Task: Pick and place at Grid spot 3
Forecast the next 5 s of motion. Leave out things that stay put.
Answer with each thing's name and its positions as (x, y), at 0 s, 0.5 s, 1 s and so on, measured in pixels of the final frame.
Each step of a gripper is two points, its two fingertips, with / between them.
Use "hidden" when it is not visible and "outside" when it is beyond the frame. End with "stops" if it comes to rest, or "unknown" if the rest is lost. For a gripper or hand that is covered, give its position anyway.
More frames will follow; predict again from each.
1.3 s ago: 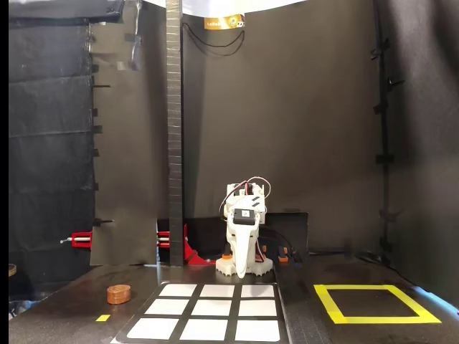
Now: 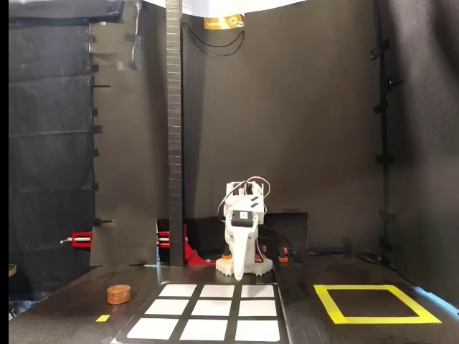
brown wooden cylinder: (118, 294) (118, 294) (118, 294) (118, 294) (118, 294) (118, 294) (117, 294) (115, 293) (136, 283) (172, 267) (208, 251)
white robot gripper: (239, 278)/(238, 280) (208, 268)/(209, 270) (178, 258)/(179, 260) (150, 252)/(154, 253) (131, 260)/(147, 263) (112, 268)/(141, 272) (110, 279)/(135, 284) (109, 290)/(129, 296) (131, 286)/(146, 291) (170, 272)/(178, 277) (209, 257)/(210, 262)

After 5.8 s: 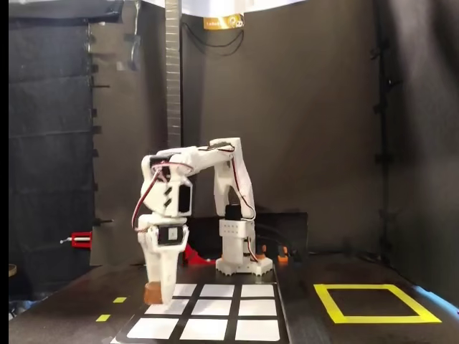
brown wooden cylinder: (156, 293) (150, 317) (151, 321) stops
white robot gripper: (154, 299)/(166, 304) (147, 319)/(168, 329) (161, 296)/(189, 306) (183, 264)/(206, 269) (201, 260)/(201, 262) (212, 246)/(212, 248) (233, 267)/(233, 269) (238, 278)/(237, 281) stops

